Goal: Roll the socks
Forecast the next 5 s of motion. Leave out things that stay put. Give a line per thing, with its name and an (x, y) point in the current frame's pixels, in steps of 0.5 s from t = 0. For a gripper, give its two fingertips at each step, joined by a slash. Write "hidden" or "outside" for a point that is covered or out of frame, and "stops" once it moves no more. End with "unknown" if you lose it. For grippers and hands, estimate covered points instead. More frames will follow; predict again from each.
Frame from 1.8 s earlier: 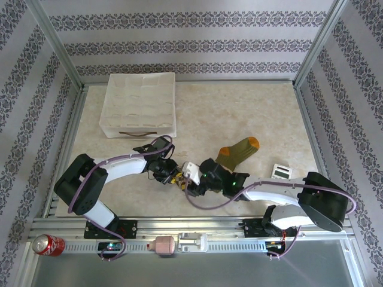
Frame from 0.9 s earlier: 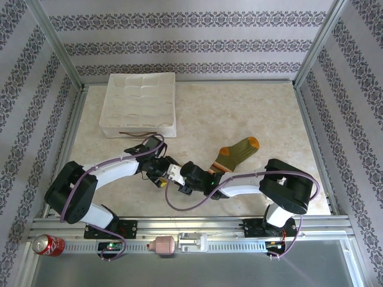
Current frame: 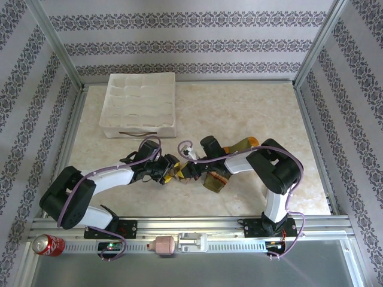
brown patterned sock: (181, 176) (181, 176) (182, 177) (181, 178) (180, 178) (179, 178) (179, 176) (181, 170) (176, 154) (169, 135) (164, 120)
robot's left gripper: (172, 176)/(179, 165) (175, 175)/(178, 171) (176, 176)/(180, 172) (177, 177)/(181, 173) (172, 178)/(182, 168) (170, 175)/(179, 165) (171, 176)/(179, 168) (178, 171)/(181, 168) (158, 111)/(160, 108) (156, 110)/(158, 108) (159, 114)/(161, 112)
robot's right gripper: (179, 174)/(180, 174) (179, 175)/(181, 173) (183, 176)/(189, 164) (182, 186)/(185, 173) (180, 180)/(180, 178) (179, 180)/(180, 178) (178, 175)/(178, 175) (182, 171)/(188, 165) (210, 127)/(223, 122) (211, 131)/(224, 126) (212, 134)/(225, 129)

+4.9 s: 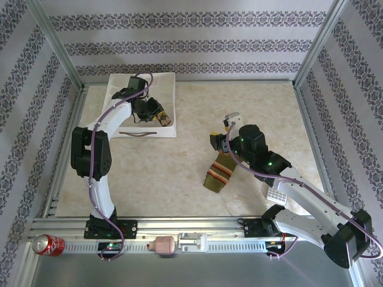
green and orange sock: (230, 161) (230, 161) (230, 161) (230, 161) (230, 161) (230, 161) (210, 157) (187, 162) (185, 162) stops
robot's left gripper: (159, 115)/(161, 113) (162, 116)/(165, 115) (161, 118)/(164, 118) (156, 121)/(171, 121) (158, 115)/(169, 112) (206, 163)/(214, 163) (198, 174)/(203, 174) (170, 173)/(180, 170) (153, 182)/(157, 173) stops
robot's right gripper: (212, 134)/(225, 129) (213, 136)/(225, 131) (213, 139)/(225, 134) (213, 140)/(226, 135) (217, 138)/(229, 134) (236, 149)/(245, 152) (206, 148)/(214, 150) (190, 154)/(200, 149) (189, 200)/(189, 183) (187, 201)/(183, 187) (179, 192)/(177, 180)

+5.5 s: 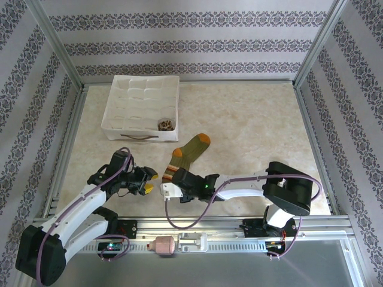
green and orange sock: (184, 160) (186, 157) (187, 156) (187, 154) (189, 153) (189, 153) (190, 152) (191, 152) (191, 152) (189, 155) (188, 158)
robot's left gripper: (153, 185)/(157, 177) (156, 178)/(161, 170) (161, 172)/(164, 167) (169, 171)/(171, 169) (164, 168)/(169, 163) (166, 177)/(173, 171) (168, 177)/(174, 173) (168, 177)/(174, 173) (168, 177)/(174, 173) (158, 174)/(168, 167) (163, 175)/(171, 168)
robot's right gripper: (176, 188)/(175, 186) (177, 176)/(177, 176) (179, 171)/(179, 171) (181, 170)/(181, 170) (184, 168)/(184, 168) (188, 168)/(188, 168) (188, 170)/(190, 169) (186, 181)/(190, 168) (183, 175)/(184, 170) (178, 178)/(178, 178) (184, 180)/(184, 180)

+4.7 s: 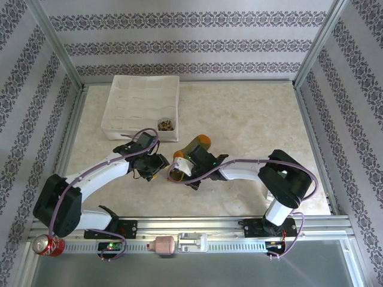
green and orange sock: (189, 157) (188, 158) (189, 158) (189, 163) (188, 164) (188, 165) (188, 165) (188, 165) (188, 165) (189, 166) (191, 167)
robot's left gripper: (157, 174)/(166, 167) (167, 179)/(175, 172) (174, 181)/(179, 173) (176, 182)/(176, 182) (173, 187)/(174, 186) (173, 187)/(173, 186) (163, 192)/(171, 180) (161, 190)/(167, 182) (168, 186)/(174, 179) (170, 185)/(175, 179) (176, 184)/(178, 182)
robot's right gripper: (182, 180)/(182, 180) (184, 179)/(184, 179) (185, 179)/(185, 179) (183, 186)/(186, 182) (182, 195)/(185, 183) (180, 185)/(180, 185) (181, 186)/(181, 186) (179, 186)/(180, 186) (181, 184)/(181, 184) stops

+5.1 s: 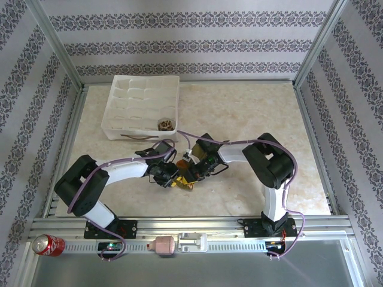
green and orange sock: (191, 167) (195, 165) (195, 164) (192, 165) (187, 169) (181, 174) (179, 176) (180, 176) (183, 176) (188, 172) (188, 172)
robot's left gripper: (176, 184)/(178, 182) (179, 184)/(181, 182) (179, 183)/(181, 182) (175, 181)/(176, 179) (164, 187)/(171, 179) (154, 185)/(165, 174) (151, 192)/(160, 181) (160, 195)/(168, 186) (171, 190)/(171, 189) (175, 189)/(176, 188) (174, 188)/(175, 187)
robot's right gripper: (184, 183)/(185, 183) (186, 186)/(192, 175) (185, 189)/(187, 178) (183, 183)/(183, 182) (175, 188)/(175, 188) (167, 192)/(167, 192) (172, 193)/(172, 192) (173, 192)/(173, 191) (177, 192)/(179, 189) (184, 200)/(188, 185) (179, 189)/(180, 187)

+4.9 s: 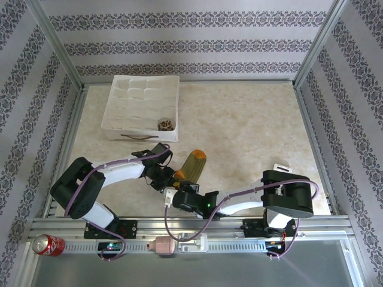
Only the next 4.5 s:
green and orange sock: (188, 172) (188, 170) (187, 169) (186, 169) (185, 171) (177, 175) (177, 174) (176, 172) (177, 169) (178, 168)
robot's left gripper: (175, 189)/(175, 188) (169, 188)/(173, 181) (158, 188)/(166, 175) (168, 186)/(176, 175) (174, 182)/(174, 182) (163, 191)/(163, 190) (162, 191)/(163, 190) (161, 188)/(162, 187) (151, 187)/(162, 170) (159, 185)/(165, 175)
robot's right gripper: (179, 191)/(181, 184) (178, 185)/(178, 185) (177, 183)/(177, 182) (180, 182)/(180, 182) (180, 182)/(180, 182) (173, 200)/(177, 185) (171, 198)/(174, 185) (171, 190)/(171, 190) (174, 187)/(175, 186) (173, 186)/(174, 185)

